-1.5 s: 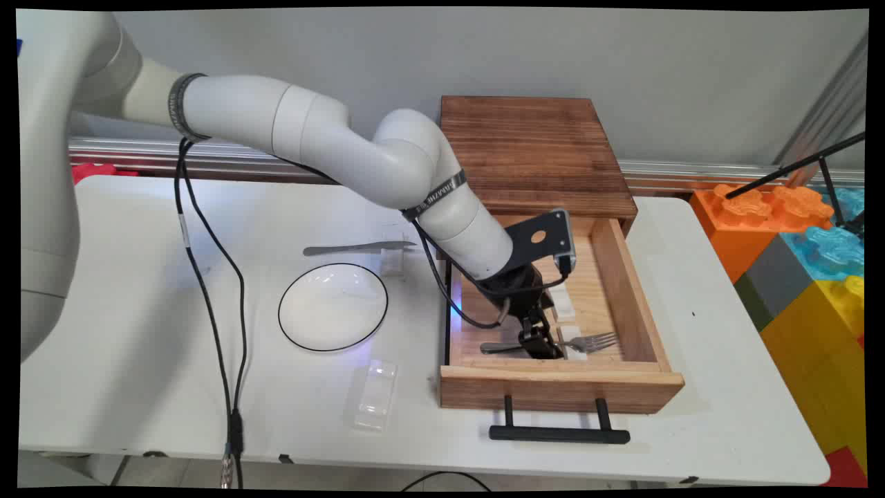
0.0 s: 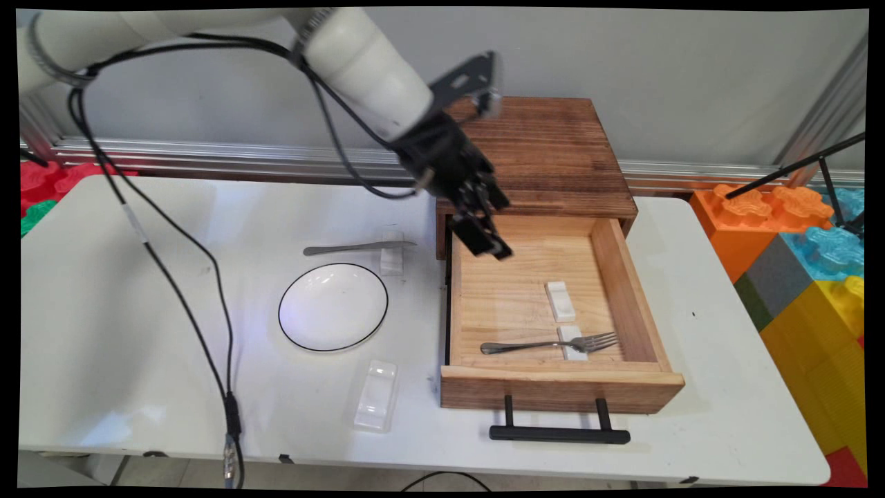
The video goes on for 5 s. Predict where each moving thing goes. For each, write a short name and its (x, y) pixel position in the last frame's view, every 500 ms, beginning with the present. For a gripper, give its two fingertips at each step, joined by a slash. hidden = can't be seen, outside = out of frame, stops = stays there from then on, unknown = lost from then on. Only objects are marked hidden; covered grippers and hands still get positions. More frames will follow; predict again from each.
black robot gripper: (506, 255)/(503, 203) (428, 225)/(437, 183) (388, 218)/(398, 177) (352, 214)/(363, 174) (340, 222)/(348, 185) (341, 233)/(349, 199) (348, 244)/(355, 211) (353, 251)/(360, 219) (356, 253)/(362, 224) (361, 249)/(363, 239) (358, 248)/(361, 238)

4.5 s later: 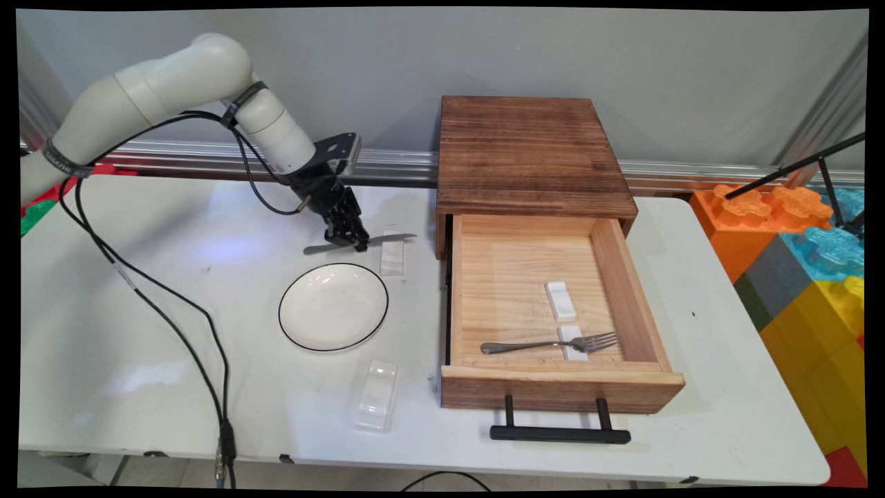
silver table knife: (359, 243) (358, 242) (353, 225) (351, 201) (366, 184) (424, 199) (485, 222) (530, 248) (545, 268) (553, 283) (545, 291)
black robot gripper: (361, 249)/(364, 239) (358, 248)/(361, 238) (353, 231)/(356, 221) (351, 208)/(356, 198) (367, 193)/(371, 182) (425, 209)/(427, 196) (486, 231)/(487, 219) (533, 256)/(533, 244) (549, 277)/(548, 265) (556, 291)/(555, 280) (555, 302)/(552, 285)

